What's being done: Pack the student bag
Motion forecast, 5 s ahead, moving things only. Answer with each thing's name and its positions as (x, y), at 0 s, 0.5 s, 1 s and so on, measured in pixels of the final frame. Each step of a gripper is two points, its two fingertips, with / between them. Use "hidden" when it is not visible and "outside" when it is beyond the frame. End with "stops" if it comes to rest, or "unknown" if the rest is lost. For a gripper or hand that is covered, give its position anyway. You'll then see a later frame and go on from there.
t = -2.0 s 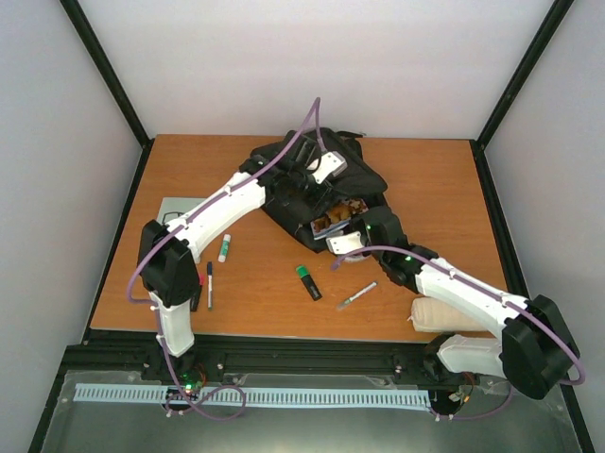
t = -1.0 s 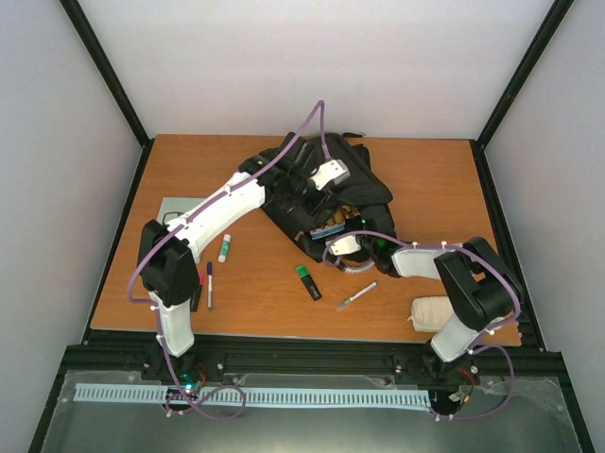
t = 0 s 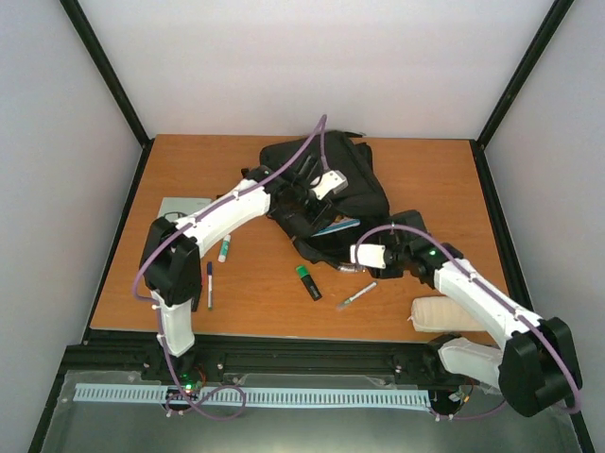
robot's left gripper: (333, 214)/(333, 214) (309, 229)/(325, 239) (260, 197)/(293, 201) (256, 190)/(284, 184) (278, 186)/(301, 181) (284, 182)/(311, 177) (232, 184)/(266, 182) (202, 221)/(237, 218) (161, 230)/(190, 210) (146, 243)/(168, 218) (162, 235)/(182, 212)
robot's right gripper: (368, 264)/(367, 244) (377, 221)/(388, 206) (373, 221)/(386, 210) (371, 223)/(384, 211) (371, 225)/(383, 213) (371, 227)/(383, 215) (371, 226)/(383, 213) (371, 227)/(383, 214) (370, 229)/(381, 216) (369, 233)/(380, 219) (368, 235)/(379, 222)

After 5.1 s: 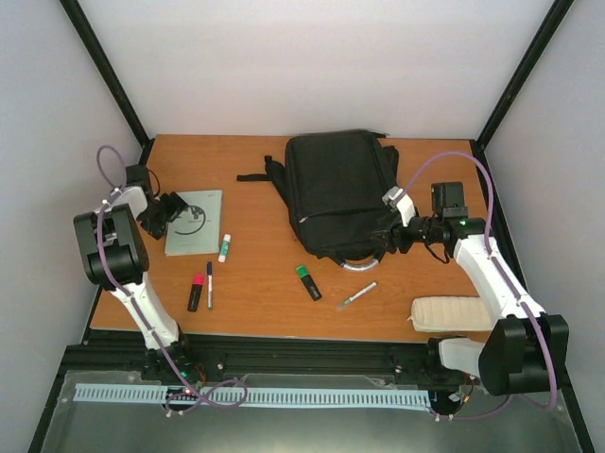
pale green book with a large G: (194, 223) (215, 217) (237, 211) (242, 211) (242, 211) (242, 210) (241, 208) (241, 206) (242, 204) (248, 215) (249, 221)
white and green glue stick: (224, 248) (254, 248) (283, 248) (301, 248) stops
robot's left gripper: (169, 231)/(188, 210) (194, 220)/(212, 203) (213, 222)/(232, 208) (215, 239)/(236, 224) (213, 232)/(230, 214) (221, 220)/(229, 211) (220, 217)/(227, 210) (220, 216)/(226, 209) (223, 217)/(228, 209) (226, 222)/(232, 214) (226, 234)/(234, 225)
robot's right gripper: (368, 236)/(379, 223) (342, 232)/(351, 222) (276, 212)/(284, 205) (266, 203)/(276, 197) (260, 212)/(271, 205) (255, 216)/(268, 210) (254, 206)/(265, 207) (254, 202)/(263, 207) (252, 197)/(262, 198) (260, 222)/(272, 220) (259, 223)/(276, 221)

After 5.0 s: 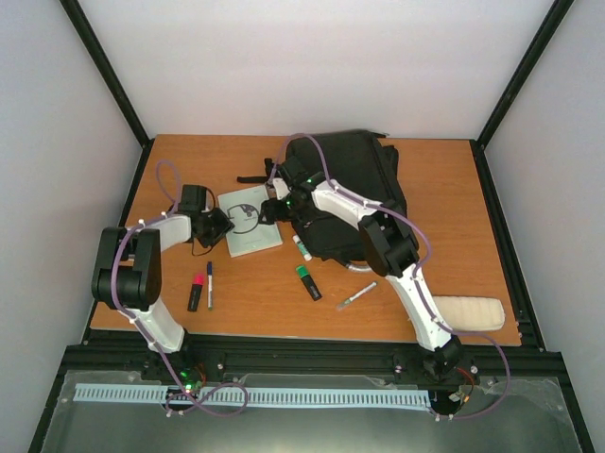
pale green book with a large G: (250, 221) (250, 219) (249, 217) (249, 213) (274, 192) (300, 171) (324, 220) (322, 258) (322, 262) (313, 208) (304, 158)
robot's left gripper: (225, 234)/(234, 226) (229, 231)/(235, 225) (228, 231)/(237, 222) (230, 230)/(238, 220) (228, 235)/(242, 219) (222, 200)/(239, 188) (267, 208)/(285, 214) (295, 236)/(301, 246) (301, 246)/(301, 249) (293, 201)/(297, 201) (285, 163)/(287, 160)
robot's right gripper: (259, 222)/(277, 220) (256, 217)/(273, 216) (255, 204)/(265, 208) (249, 225)/(256, 226) (254, 216)/(258, 216) (300, 175)/(302, 173) (339, 236)/(340, 232) (342, 268)/(342, 263) (345, 268)/(344, 257) (387, 191)/(397, 187) (370, 176)/(379, 183)

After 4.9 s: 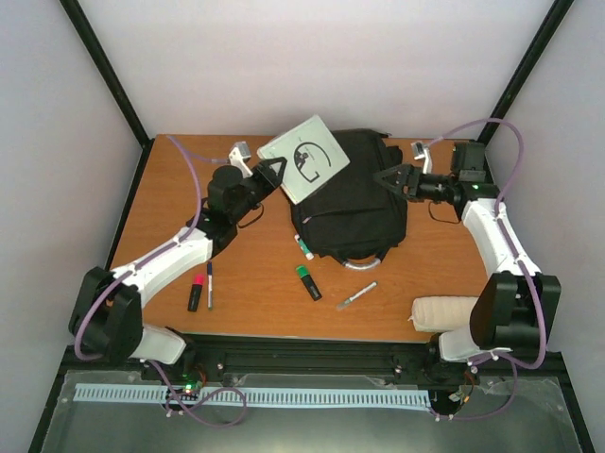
pale green book with a large G: (303, 159) (308, 157) (312, 156) (322, 156) (356, 164) (389, 172) (426, 189) (442, 230) (442, 239) (437, 226) (431, 212)
robot's left gripper: (283, 163)/(286, 160) (291, 161)/(293, 158) (296, 160)/(297, 157) (295, 167)/(295, 163) (310, 190)/(312, 167) (287, 191)/(307, 171) (293, 213)/(318, 204) (295, 221)/(320, 213) (296, 225)/(320, 218) (296, 228)/(320, 220) (302, 224)/(325, 224)
robot's right gripper: (375, 178)/(384, 184) (336, 172)/(348, 183) (329, 156)/(336, 169) (336, 151)/(339, 159) (347, 151)/(349, 156) (405, 159)/(408, 162) (431, 167)/(437, 165) (436, 215)/(442, 213) (432, 230)/(442, 226) (440, 238)/(443, 237) (451, 212)/(456, 211)

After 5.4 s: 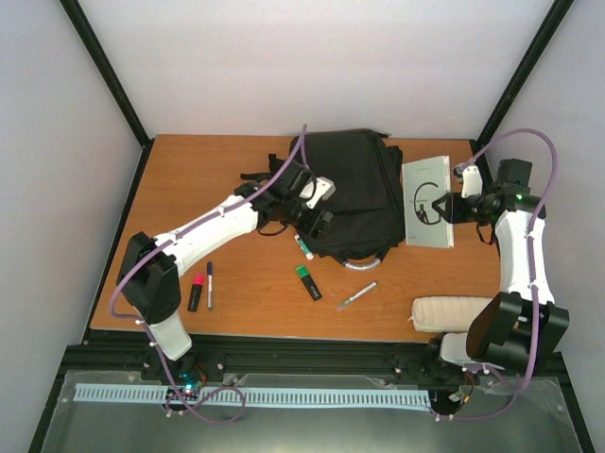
pale green book with a large G: (427, 202) (422, 206) (418, 208) (417, 209) (418, 209) (427, 198) (428, 198) (405, 227) (389, 246) (376, 250) (368, 244)
robot's left gripper: (314, 218)/(335, 230) (319, 228)/(334, 246) (329, 238)/(340, 257) (333, 238)/(342, 256) (339, 241)/(343, 250) (344, 233)/(344, 233) (348, 197)/(348, 197) (347, 186)/(347, 186) stops
robot's right gripper: (435, 205)/(439, 204) (428, 208)/(432, 208) (426, 210)/(430, 210) (426, 211)/(430, 211) (427, 211)/(431, 211) (438, 205)/(442, 206) (438, 197)/(441, 198) (419, 227)/(421, 230) (399, 247)/(401, 249) (386, 242)/(388, 245) (380, 238)/(381, 241)

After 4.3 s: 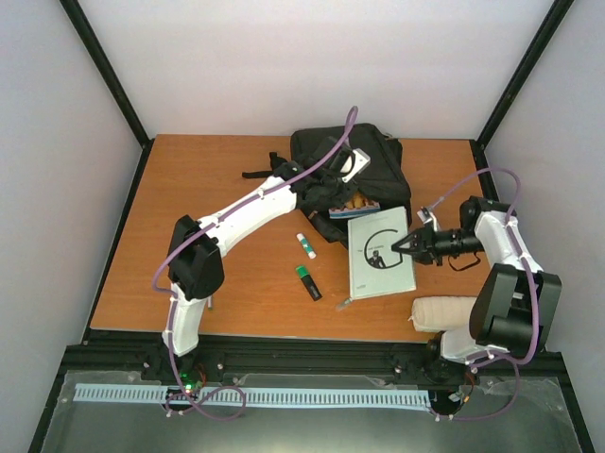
book with dog pictures: (351, 193) (349, 194) (349, 196) (349, 196) (349, 198) (349, 198) (345, 198) stops
pale green book with a large G: (381, 254) (369, 245) (366, 241) (365, 232) (369, 232) (373, 233) (366, 233) (356, 232) (363, 234) stops
robot's left gripper: (348, 184)/(348, 184) (346, 179)/(346, 179) (345, 185)/(345, 185) (347, 186)/(347, 186) (346, 188)/(346, 188) (344, 188)/(344, 188) (343, 189)/(343, 189) (341, 190)/(341, 190) (340, 194)/(340, 194) stops
robot's right gripper: (393, 248)/(395, 251) (381, 240)/(382, 243) (378, 235)/(379, 238) (377, 224)/(377, 227) (374, 223)/(379, 234) (380, 225)/(393, 233) (382, 230)/(388, 233) (369, 228)/(376, 232) (374, 230)/(388, 233) (382, 238)/(398, 232) (394, 272)/(405, 255)

